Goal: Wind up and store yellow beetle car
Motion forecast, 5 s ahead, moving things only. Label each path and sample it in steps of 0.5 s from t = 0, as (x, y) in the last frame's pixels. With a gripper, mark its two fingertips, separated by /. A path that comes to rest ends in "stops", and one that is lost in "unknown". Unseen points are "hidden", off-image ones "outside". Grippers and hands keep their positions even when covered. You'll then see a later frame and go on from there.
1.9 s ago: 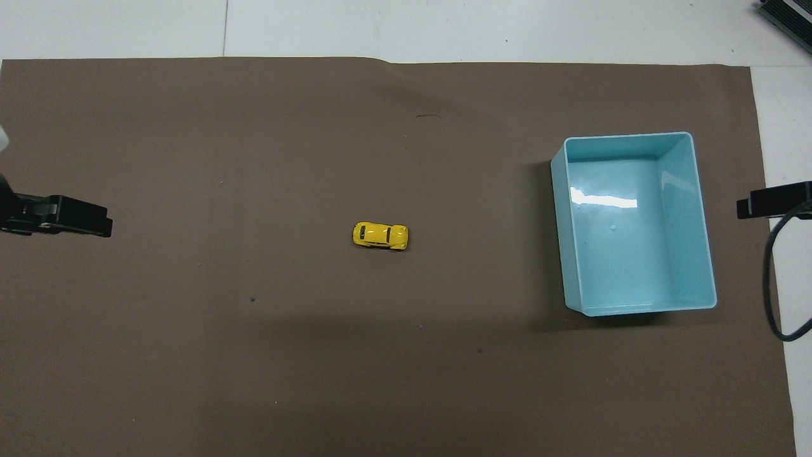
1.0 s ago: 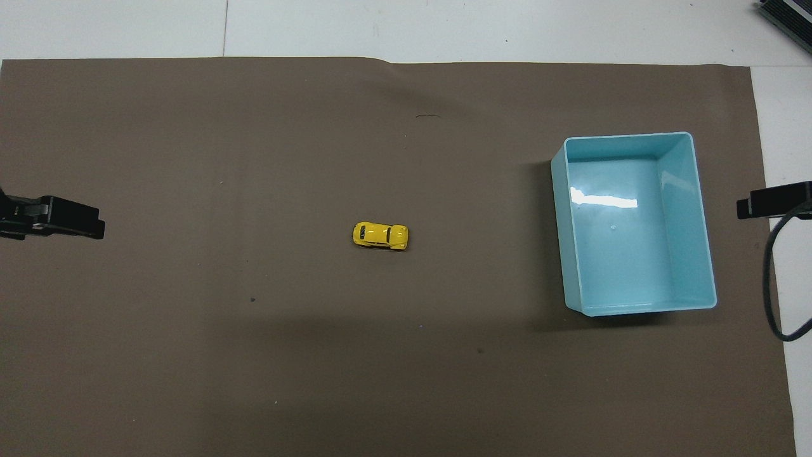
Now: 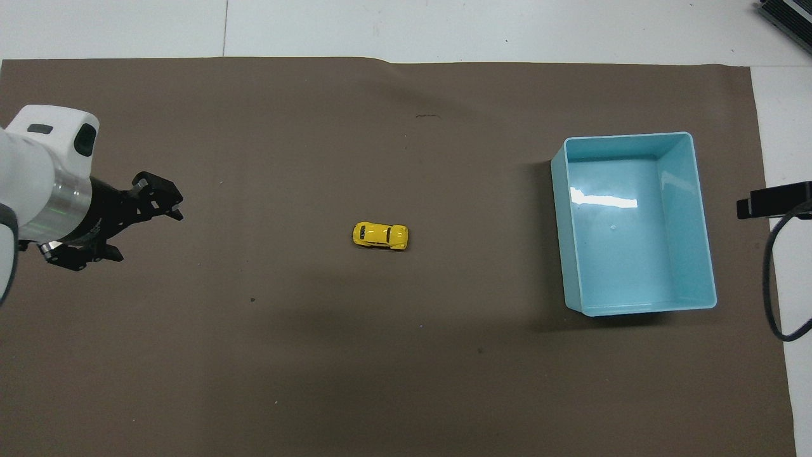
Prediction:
yellow beetle toy car: (381, 236) (381, 236) (381, 236) (381, 236) (381, 236) (381, 236) (378, 233) (371, 231) (334, 228) (320, 227) (363, 224)
robot's left gripper: (173, 213)/(117, 251) (240, 198)/(209, 248) (299, 192)/(294, 243) (349, 205)/(349, 253) (379, 218)/(377, 263) (376, 215)/(376, 253) (372, 222)/(374, 241) (368, 221)/(370, 240) (327, 215)/(329, 235) (310, 212)/(313, 233) (298, 182)/(302, 228)

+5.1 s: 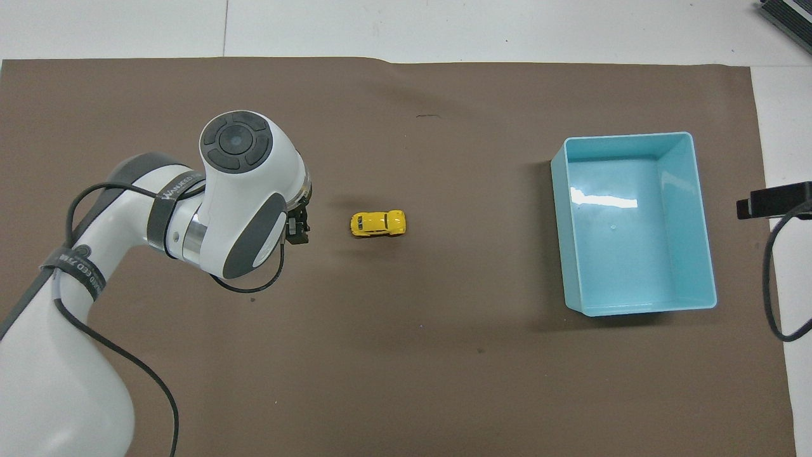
yellow beetle toy car: (378, 223) (490, 216) (528, 212) stops
robot's left gripper: (297, 179)/(302, 226) (294, 175)/(299, 223) (295, 156)/(290, 206) (277, 146)/(251, 195) (247, 152)/(201, 187) (211, 161)/(154, 179) (169, 185)/(106, 180) (138, 203)/(69, 193) (109, 218)/(32, 209) (103, 218)/(24, 210) (95, 216)/(20, 211)
robot's right gripper: outside/(745, 209) (806, 211)/(736, 221) (765, 210)/(704, 244) (724, 208)/(683, 267) (690, 198)/(674, 269) (635, 190)/(635, 258) (587, 181)/(591, 242) (557, 176)/(563, 232) (556, 177)/(564, 231) (549, 182)/(556, 231) (538, 188)/(544, 234)

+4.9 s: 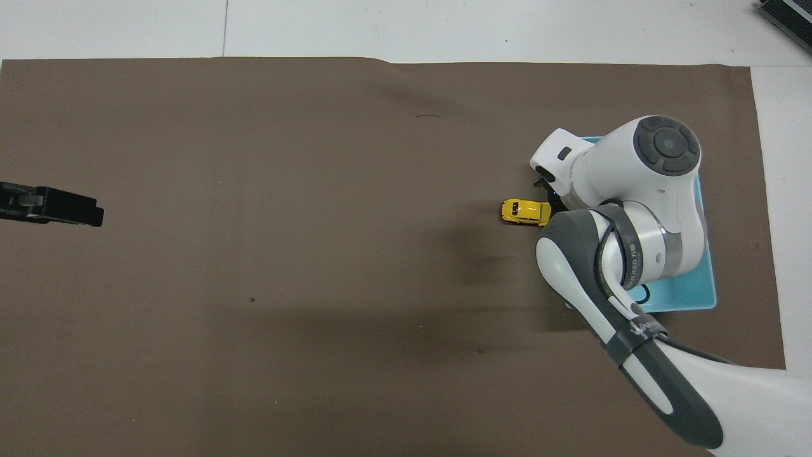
yellow beetle toy car: (528, 212) (528, 212) (528, 212) (528, 212) (512, 201) (513, 196) (533, 196) (562, 195) (596, 197) (623, 212) (631, 224)
robot's right gripper: (539, 187)/(546, 233) (531, 189)/(536, 233) (526, 190)/(531, 231) (524, 200)/(527, 221) (508, 188)/(509, 210) (510, 184)/(511, 206) (529, 183)/(530, 207) (559, 181)/(561, 204) (593, 183)/(597, 207) (625, 199)/(631, 222) (628, 213)/(632, 235)

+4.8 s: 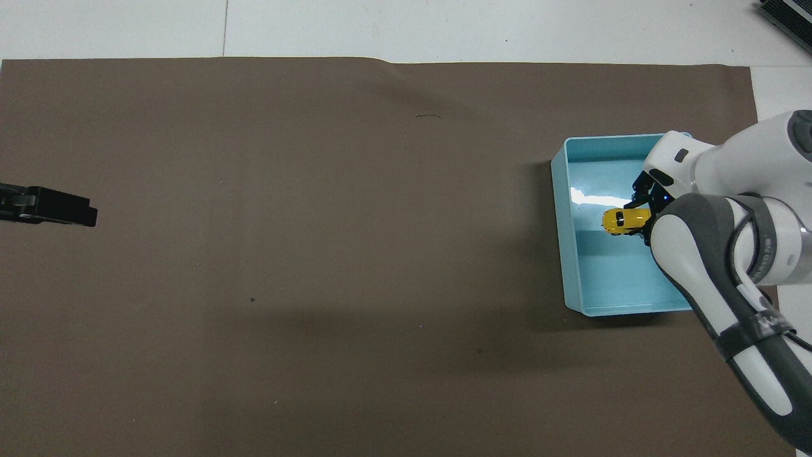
yellow beetle toy car: (632, 221) (629, 230) (622, 234) (615, 238) stops
robot's right gripper: (629, 207)/(634, 230) (626, 218)/(630, 240) (615, 224)/(619, 245) (611, 226)/(615, 247) (612, 218)/(618, 253) (619, 204)/(628, 248) (631, 182)/(640, 230) (635, 176)/(646, 226) (669, 161)/(677, 217) (680, 154)/(687, 212) (670, 149)/(669, 209)

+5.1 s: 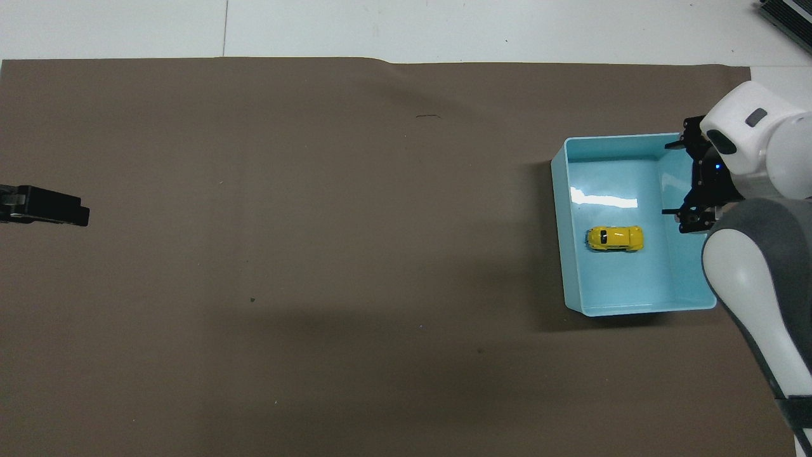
robot's right gripper: (671, 149)/(669, 208) (705, 152)/(690, 209) (751, 152)/(719, 207) (769, 181)/(707, 204) (779, 198)/(712, 207) (793, 205)/(723, 208) (795, 207)/(725, 210) (803, 203)/(732, 205) (811, 201)/(739, 203) stops

